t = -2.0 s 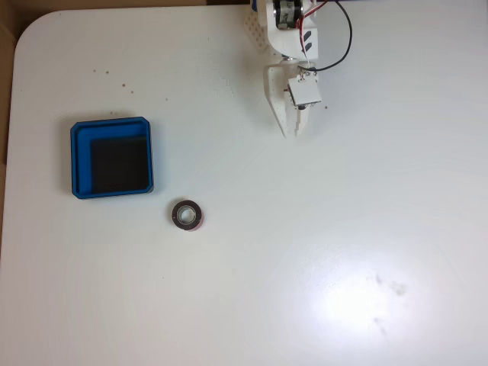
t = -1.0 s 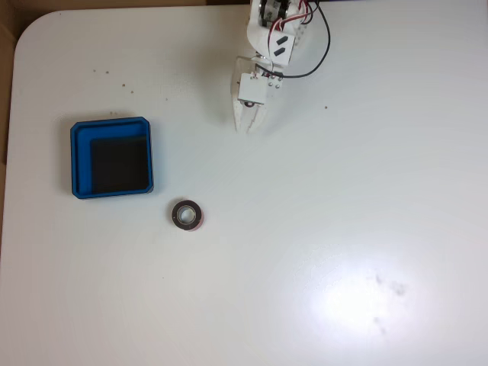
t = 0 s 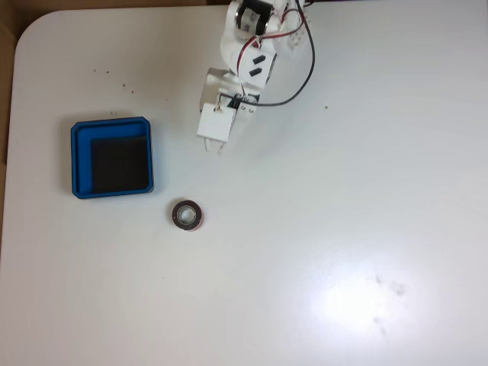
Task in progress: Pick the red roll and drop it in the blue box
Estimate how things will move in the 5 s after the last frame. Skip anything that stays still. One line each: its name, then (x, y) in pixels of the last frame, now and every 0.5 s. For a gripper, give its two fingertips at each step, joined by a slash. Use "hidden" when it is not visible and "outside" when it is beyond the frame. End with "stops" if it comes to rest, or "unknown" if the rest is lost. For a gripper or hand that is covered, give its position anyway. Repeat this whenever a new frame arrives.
gripper: (208, 157)/(208, 157) (183, 217)/(183, 217) (173, 227)/(173, 227) (184, 214)/(192, 223) (181, 225)/(194, 241) (183, 224)/(196, 240) (185, 222)/(198, 238) (185, 222)/(198, 238) (187, 221)/(199, 237) (187, 221)/(195, 231) (186, 220)/(186, 221)

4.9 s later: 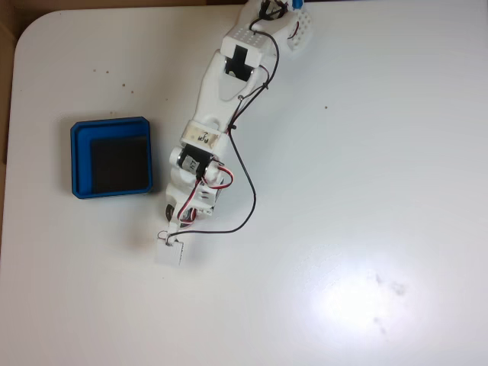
red tape roll: (181, 213) (170, 216) (153, 159) (108, 136) (97, 137) (113, 147) (127, 153) stops
gripper: (187, 221)/(187, 221) (178, 223)/(178, 223) (158, 173)/(158, 174) (87, 131)/(87, 132) (102, 148)/(102, 148) (105, 149)/(106, 156) (121, 114)/(124, 120) (168, 101)/(174, 105) (220, 132)/(227, 134) (301, 142)/(310, 141) (299, 140)/(308, 139)

